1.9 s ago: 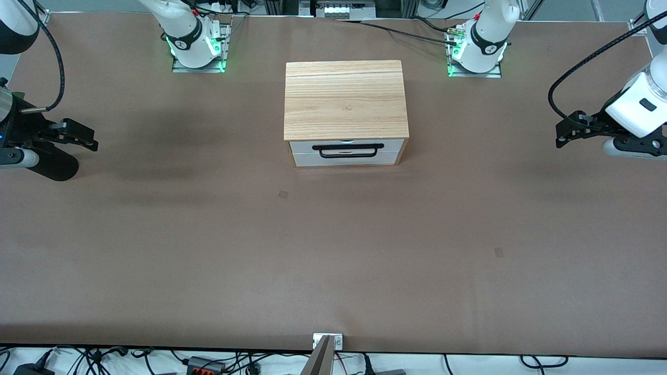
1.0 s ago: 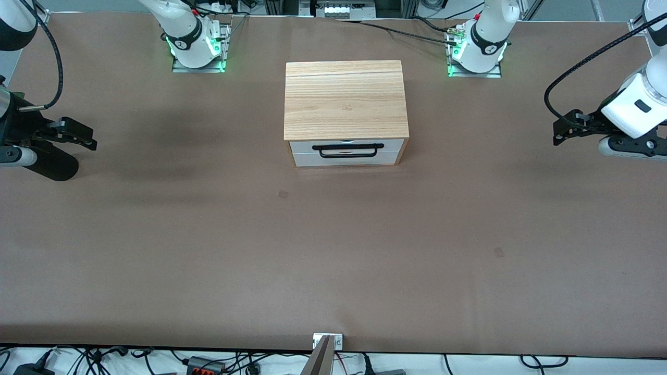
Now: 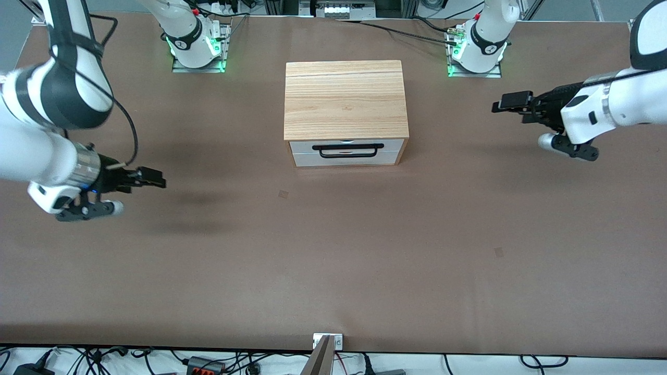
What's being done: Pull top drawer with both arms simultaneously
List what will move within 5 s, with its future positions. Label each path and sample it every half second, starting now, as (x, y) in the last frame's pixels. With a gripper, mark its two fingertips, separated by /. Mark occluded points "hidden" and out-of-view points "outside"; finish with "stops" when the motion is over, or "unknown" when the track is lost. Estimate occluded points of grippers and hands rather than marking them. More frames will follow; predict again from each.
robot's left gripper: (493, 108)/(520, 119) (454, 130)/(469, 142) (428, 150)/(431, 163) (404, 157)/(399, 169) (378, 155)/(375, 164) (373, 150)/(371, 157) stops
robot's right gripper: (131, 190)/(162, 185) (178, 208)/(197, 203) (223, 212)/(229, 198) (284, 190)/(284, 174) (317, 178)/(316, 162) (328, 167)/(329, 155) (326, 161)/(325, 152) (327, 155)/(327, 147) stops

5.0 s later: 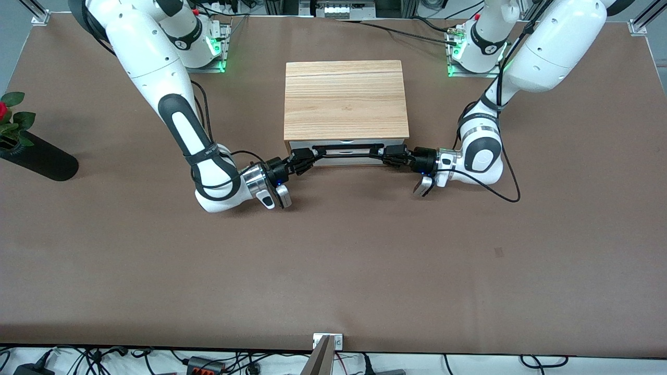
white-fronted wooden top drawer with black handle: (346, 117) (346, 121) (347, 130) (347, 140) (347, 144) stops
robot's left gripper: (369, 152)/(369, 154) (370, 156)/(370, 159) (371, 168)/(370, 170) (371, 178)/(371, 180) (372, 183)/(371, 185) (380, 184)/(377, 191) (385, 185)/(381, 193) (403, 197)/(409, 205) (433, 193)/(455, 202) (476, 176)/(509, 185) (531, 146)/(573, 152)
robot's right gripper: (324, 152)/(325, 150) (325, 157)/(325, 155) (325, 169)/(325, 166) (325, 179)/(326, 177) (325, 184)/(326, 182) (320, 190)/(321, 185) (307, 204)/(308, 195) (266, 221)/(274, 217) (190, 235)/(205, 238) (116, 236)/(139, 245) (92, 233)/(118, 245)

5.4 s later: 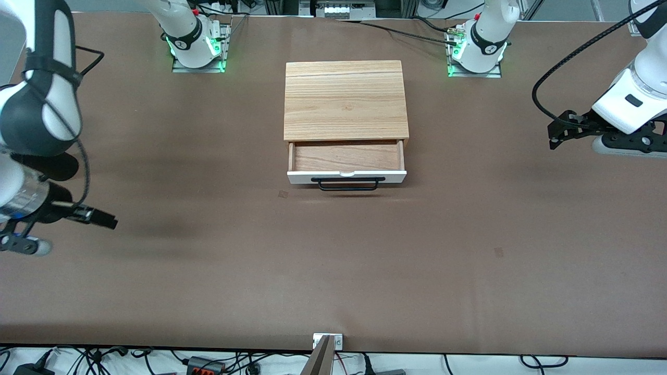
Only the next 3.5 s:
robot's left gripper: (551, 146)/(596, 149) (548, 133)/(592, 136) (548, 137)/(591, 140) (545, 133)/(588, 137) stops
robot's right gripper: (78, 216)/(113, 224) (83, 194)/(119, 198) (76, 179)/(114, 176) (65, 167)/(105, 164) (65, 157)/(103, 154) (61, 145)/(101, 138) (43, 139)/(86, 134) (41, 138)/(84, 133)

